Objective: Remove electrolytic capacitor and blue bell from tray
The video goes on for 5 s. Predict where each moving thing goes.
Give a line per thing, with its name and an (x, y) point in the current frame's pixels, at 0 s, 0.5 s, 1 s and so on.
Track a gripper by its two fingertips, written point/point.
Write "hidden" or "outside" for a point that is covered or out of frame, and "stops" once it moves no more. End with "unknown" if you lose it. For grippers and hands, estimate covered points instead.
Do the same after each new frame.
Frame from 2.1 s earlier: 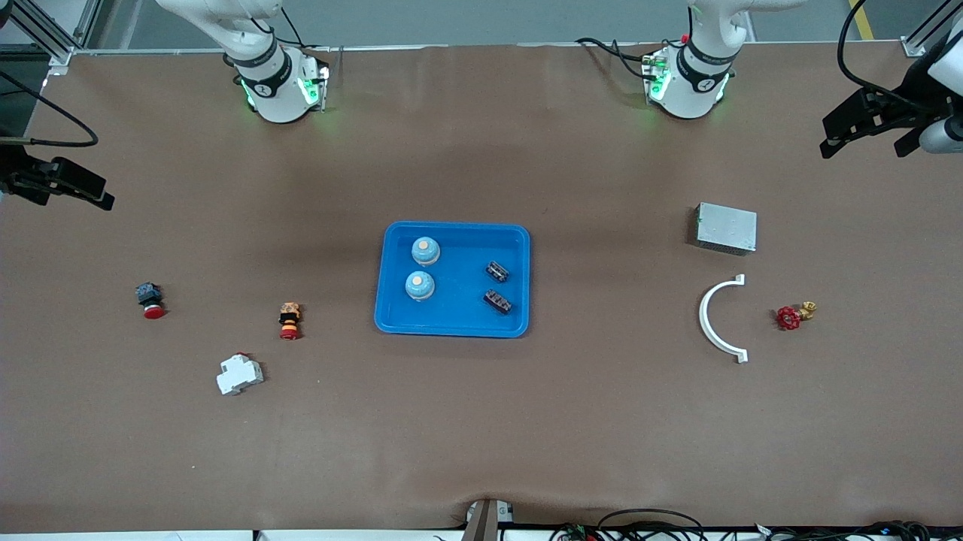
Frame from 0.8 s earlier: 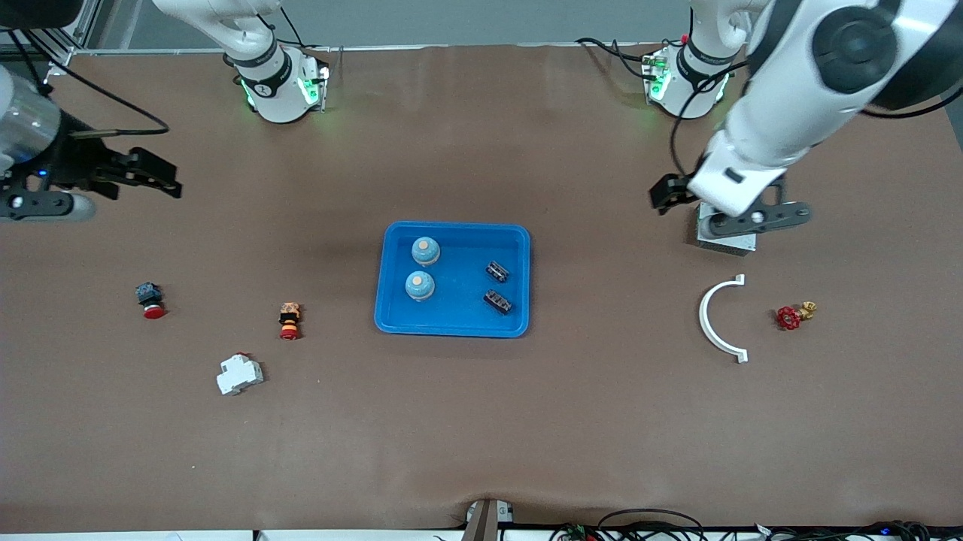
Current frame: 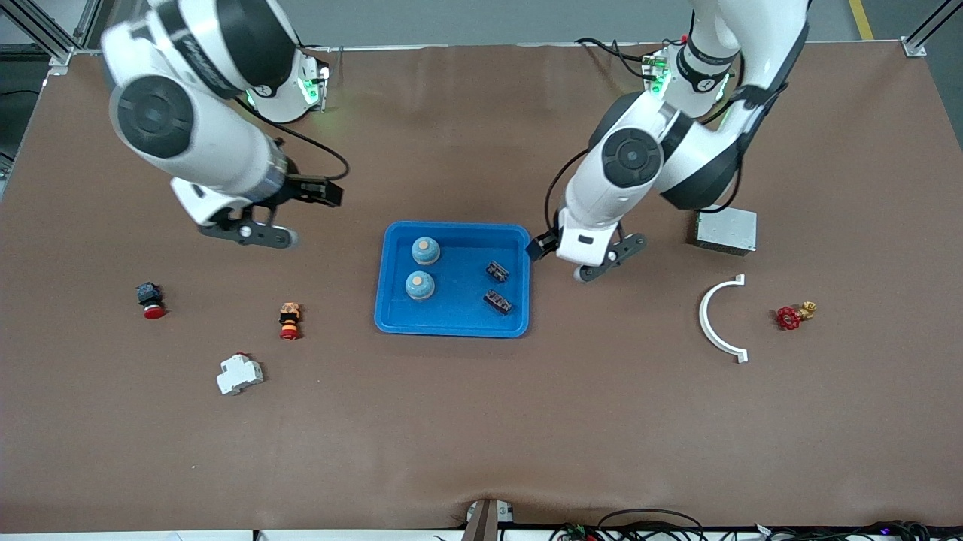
short black electrolytic capacitor: (497, 272) (497, 272) (497, 272) (497, 272) (498, 272) (545, 284) (592, 296) (638, 307) (657, 309) stops
robot's left gripper: (538, 255)/(575, 232) (495, 274)/(523, 248) (490, 277)/(512, 257) (490, 277)/(508, 262) (493, 276)/(503, 268) (503, 290)/(513, 281) (569, 297)/(578, 286) (637, 303)/(646, 292) (659, 303)/(669, 293) (648, 311)/(671, 289) (572, 308)/(597, 277)
robot's right gripper: (280, 192)/(332, 200) (338, 228)/(385, 235) (374, 240)/(418, 244) (379, 244)/(421, 245) (383, 249)/(423, 251) (394, 250)/(433, 251) (399, 249)/(437, 249) (404, 248)/(441, 248) (405, 247)/(443, 246) (413, 248)/(438, 247) (414, 248)/(439, 247)

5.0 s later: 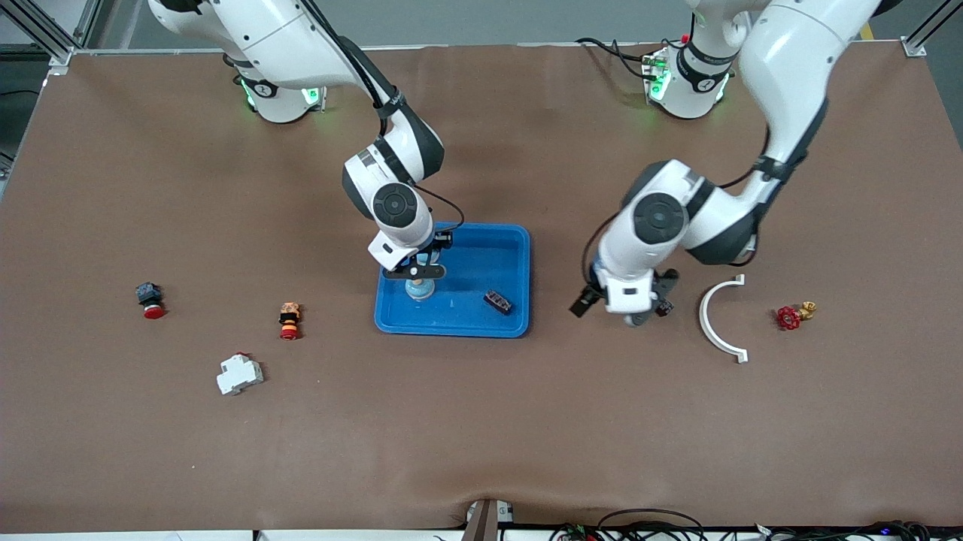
blue bell: (426, 251) (376, 248) (229, 245) (186, 253) (204, 270) (221, 277) (231, 284) (236, 286) hidden hidden hidden
long black electrolytic capacitor: (498, 302) (498, 302) (498, 302) (499, 305) (510, 310) (586, 311) (690, 310) (741, 318) (749, 322) stops
robot's left gripper: (580, 309)/(606, 278) (502, 307)/(522, 278) (491, 308)/(505, 286) (496, 305)/(503, 295) (503, 318)/(510, 308) (583, 311)/(592, 300) (703, 306)/(713, 297) (747, 319)/(758, 312) (747, 328)/(767, 316) (787, 330)/(832, 319) (858, 276)/(917, 266)
robot's right gripper: (414, 248)/(439, 247) (354, 244)/(383, 240) (211, 244)/(241, 232) (149, 260)/(179, 248) (188, 270)/(215, 259) (208, 279)/(233, 268) (219, 286)/(243, 275) (216, 291)/(247, 276) (224, 281)/(260, 267) (299, 263)/(338, 262) (369, 271)/(409, 276)

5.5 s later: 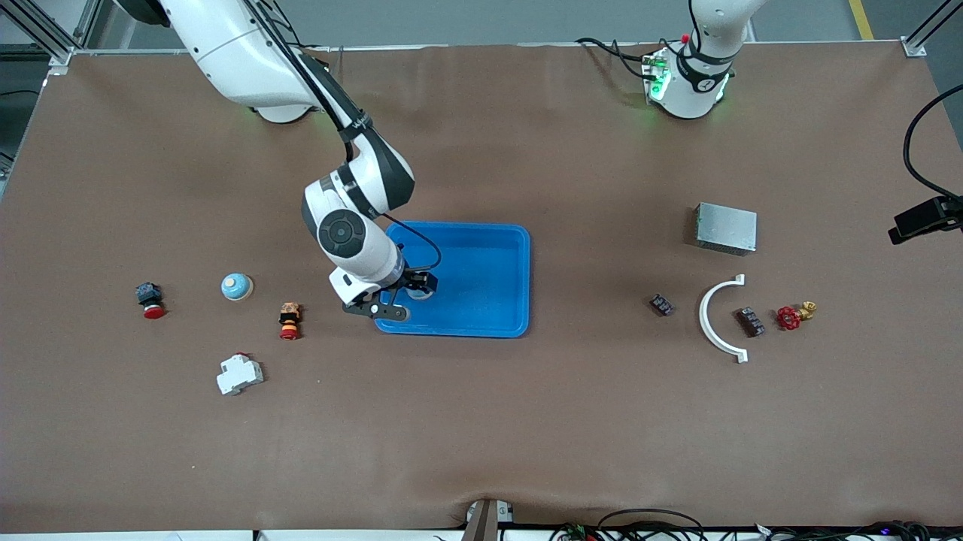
blue bell: (420, 286) (420, 286) (420, 286) (420, 286) (418, 286) (361, 295) (270, 310) (190, 330) (177, 349) (181, 354) (178, 357)
robot's left gripper: (896, 238)/(961, 229) (874, 209)/(940, 203) (850, 183)/(913, 177) (843, 181)/(905, 173) (837, 183)/(900, 176) (814, 179)/(877, 176) (812, 179)/(875, 175) stops
robot's right gripper: (389, 284)/(428, 289) (400, 285)/(438, 289) (402, 282)/(439, 286) (402, 282)/(439, 286) (408, 284)/(434, 286) (371, 278)/(400, 282) (255, 305)/(289, 300) (162, 336)/(193, 319) (165, 359)/(190, 338) (169, 363)/(192, 342) (165, 370)/(187, 347)

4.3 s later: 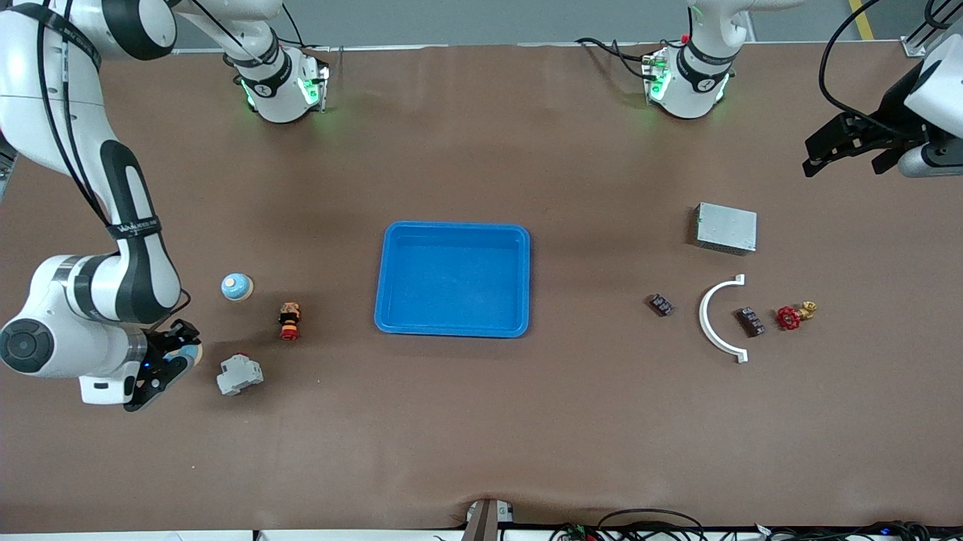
robot's right gripper: (171, 363)/(195, 342) (161, 367)/(183, 344) (173, 369)/(194, 347) (163, 377)/(193, 346) (152, 337)/(189, 312) (123, 264)/(173, 247) (118, 190)/(170, 182) (115, 173)/(167, 169) (43, 185)/(100, 183) (17, 217)/(75, 218) (14, 223)/(70, 225)

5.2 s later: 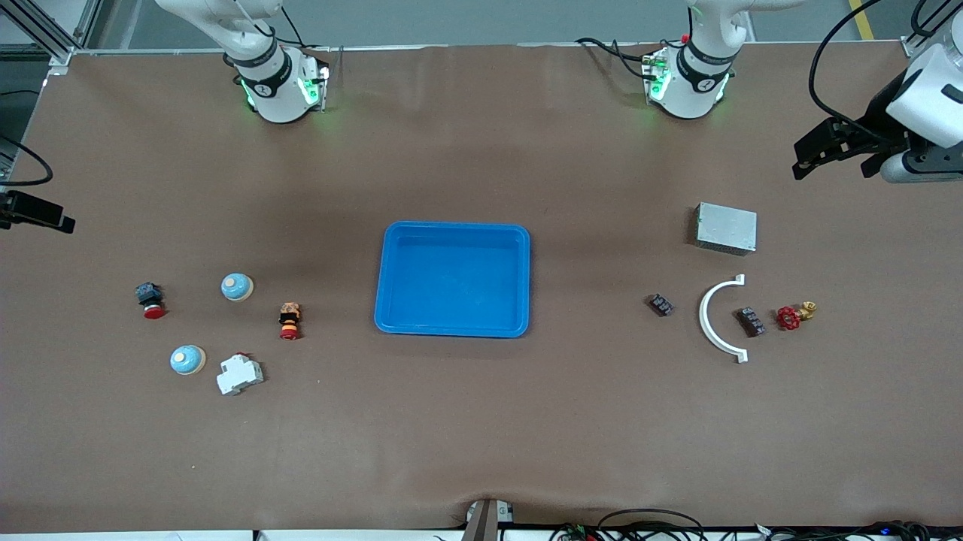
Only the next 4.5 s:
robot's right gripper: (14, 224)/(72, 227) (28, 231)/(86, 233) (22, 235)/(81, 237) (51, 240)/(111, 238) (51, 240)/(112, 237) (51, 229)/(111, 226) (47, 227)/(107, 225) (39, 192)/(99, 190) (43, 176)/(101, 173) (36, 177)/(97, 175)

